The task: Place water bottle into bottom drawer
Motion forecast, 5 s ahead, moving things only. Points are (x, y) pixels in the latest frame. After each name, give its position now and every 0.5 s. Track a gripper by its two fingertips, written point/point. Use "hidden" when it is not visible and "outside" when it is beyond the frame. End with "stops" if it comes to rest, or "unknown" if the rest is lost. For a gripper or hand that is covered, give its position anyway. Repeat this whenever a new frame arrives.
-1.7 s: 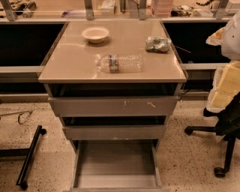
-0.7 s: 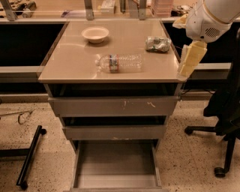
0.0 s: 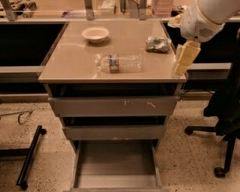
robot gripper with yellow fingers: (175, 76)/(168, 24) (150, 73)/(138, 23) (138, 70)/(125, 21) (135, 68)/(124, 21) (133, 67)/(126, 26) (130, 71)/(125, 33) (127, 73)/(124, 37) (125, 74)/(123, 41) (124, 75)/(123, 46) (125, 75)/(124, 50) (125, 74)/(124, 54)

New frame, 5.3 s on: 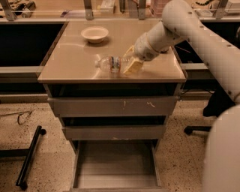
clear plastic water bottle: (120, 65) (124, 68) (126, 70) (127, 75) (126, 81) (126, 89) (126, 109) (124, 116) (127, 125) (129, 138) (129, 143)
robot gripper with yellow fingers: (125, 73)/(124, 56) (128, 77)/(127, 60) (130, 80)/(128, 62) (130, 85)/(131, 67) (128, 91)/(130, 73) (128, 99)/(130, 81) (128, 119)/(130, 103) (127, 126)/(129, 110) (129, 134)/(130, 120) (130, 147)/(132, 133) (130, 151)/(132, 138)

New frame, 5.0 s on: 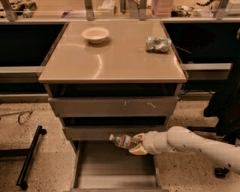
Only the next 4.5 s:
clear plastic water bottle: (129, 143) (125, 147) (122, 151) (120, 156) (120, 157) (117, 161) (114, 165) stops
robot gripper with yellow fingers: (130, 151)/(132, 138) (126, 155)/(129, 143) (122, 159)/(125, 147) (120, 163)/(123, 152) (120, 164)/(123, 153) (117, 168)/(120, 158) (115, 172)/(117, 162) (115, 172)/(118, 161) (115, 172)/(118, 160) (114, 172)/(118, 159)

